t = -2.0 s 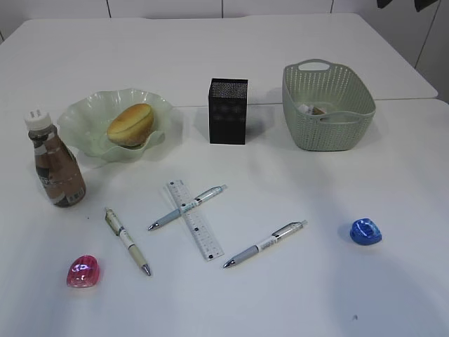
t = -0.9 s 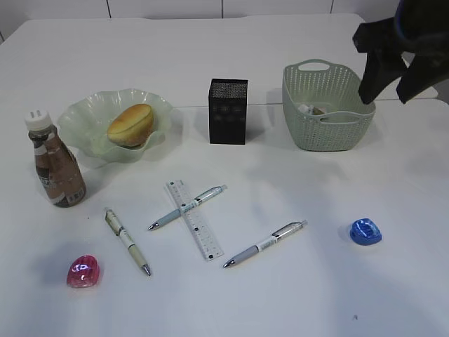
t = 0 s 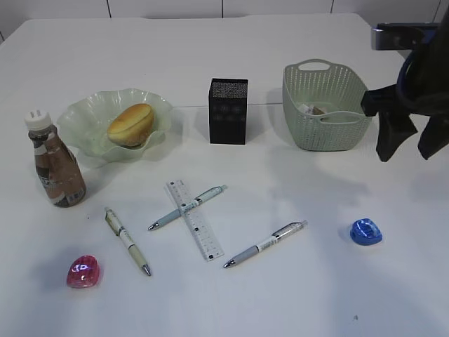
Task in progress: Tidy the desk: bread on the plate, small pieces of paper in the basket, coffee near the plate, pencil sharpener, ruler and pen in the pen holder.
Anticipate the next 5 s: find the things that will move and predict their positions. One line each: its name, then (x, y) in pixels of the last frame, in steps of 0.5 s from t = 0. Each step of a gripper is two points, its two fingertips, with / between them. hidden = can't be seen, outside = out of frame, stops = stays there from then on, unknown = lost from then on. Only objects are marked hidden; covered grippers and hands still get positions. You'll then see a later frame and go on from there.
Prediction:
robot's right gripper: (382, 157)/(420, 154) (362, 184)/(410, 182) (358, 213)/(398, 210) (352, 226)/(391, 223) (348, 222)/(386, 219) (350, 233)/(387, 228) (350, 232)/(387, 228) (348, 236)/(385, 232) stops

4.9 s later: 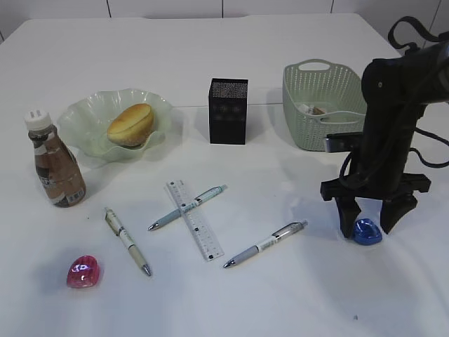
blue pencil sharpener: (366, 232) (366, 232) (361, 228) (351, 220) (327, 195) (332, 191) (368, 187) (374, 186) stops
robot's right gripper: (346, 234)/(382, 231) (351, 235)/(379, 233) (352, 236)/(378, 234) (348, 229)/(374, 227) (314, 198)/(339, 200) (304, 176)/(325, 178) (305, 194)/(323, 194) (314, 179)/(336, 177) (347, 158)/(369, 153) (355, 158)/(376, 154) (362, 176)/(387, 172)

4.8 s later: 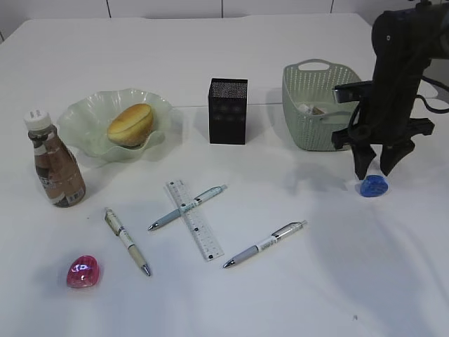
blue pencil sharpener: (374, 186) (374, 186) (374, 186) (374, 186) (374, 186) (374, 186) (374, 186) (369, 170) (349, 144) (320, 113) (294, 83)
robot's right gripper: (361, 176)/(384, 172) (365, 175)/(396, 171) (364, 181)/(395, 177) (362, 192)/(393, 188) (362, 195)/(393, 192) (364, 195)/(390, 192) (365, 195)/(388, 192) (362, 186)/(386, 185) (344, 153)/(368, 155) (313, 134)/(336, 135) (278, 85)/(301, 87)

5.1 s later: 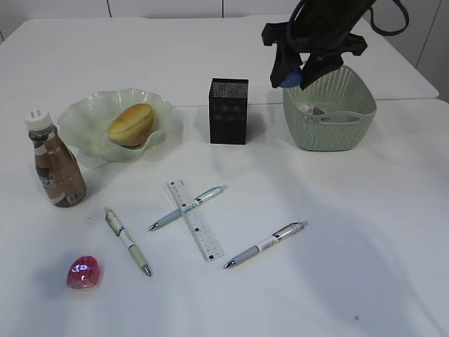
blue pencil sharpener: (290, 78) (273, 58) (257, 47) hidden hidden hidden hidden hidden hidden hidden hidden
robot's right gripper: (276, 83)/(299, 85) (258, 61)/(280, 63) (242, 52)/(262, 51) (235, 56)/(254, 53) (228, 74)/(246, 71) (226, 88)/(243, 86) (223, 89)/(240, 86) (219, 87)/(237, 85) (217, 88)/(239, 84) (210, 71)/(233, 68) (222, 70)/(243, 61)

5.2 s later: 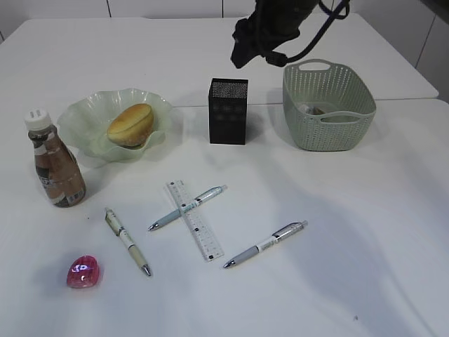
robot's left gripper: outside outside outside outside outside/(13, 248) (41, 238)/(81, 243) (53, 261)/(91, 267) (62, 261)/(98, 266) (63, 270)/(99, 276) (63, 270)/(100, 276) (68, 276)/(104, 282)
robot's right gripper: (230, 68)/(251, 58) (276, 11)/(304, 3) (339, 29)/(372, 25) (350, 82)/(384, 78) (362, 95)/(397, 91) (365, 92)/(401, 88) stops

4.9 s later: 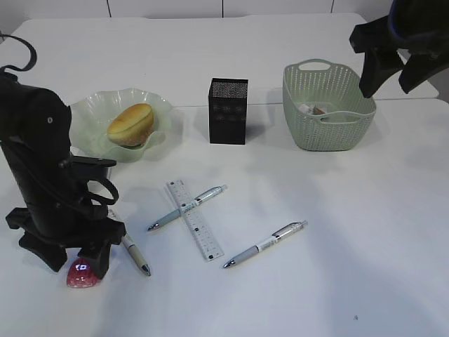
pink pencil sharpener: (83, 272) (83, 272) (83, 273) (83, 262) (83, 240) (117, 173) (135, 126) (160, 82) (211, 59) hidden hidden
robot's left gripper: (65, 272)/(101, 278) (71, 282)/(107, 287) (78, 283)/(100, 286) (73, 287)/(94, 290) (74, 255)/(96, 258) (115, 177)/(136, 177) (133, 131)/(152, 131) (161, 81)/(179, 81) (212, 49)/(228, 50) (220, 61)/(236, 62) (226, 63)/(241, 64)

